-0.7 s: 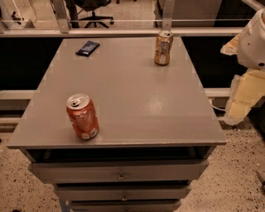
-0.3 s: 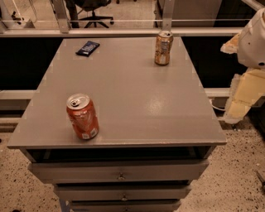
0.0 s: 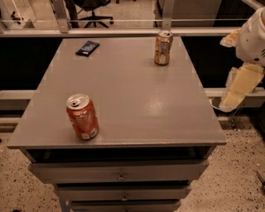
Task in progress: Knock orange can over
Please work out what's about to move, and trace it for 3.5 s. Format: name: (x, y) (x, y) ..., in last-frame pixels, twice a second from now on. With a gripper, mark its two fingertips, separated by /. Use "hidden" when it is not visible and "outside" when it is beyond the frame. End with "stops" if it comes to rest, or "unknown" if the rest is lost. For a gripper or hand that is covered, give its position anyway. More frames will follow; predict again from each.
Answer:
orange can: (164, 48) (164, 48) (164, 48) (161, 48) (155, 49) (146, 55) (137, 61) (131, 65)
robot gripper: (224, 109)/(221, 42) (200, 86)/(206, 33) (178, 75)/(188, 34) (160, 71)/(170, 38) (148, 70)/(158, 41) (147, 68)/(154, 37) (146, 66)/(150, 34) (145, 65)/(147, 31)

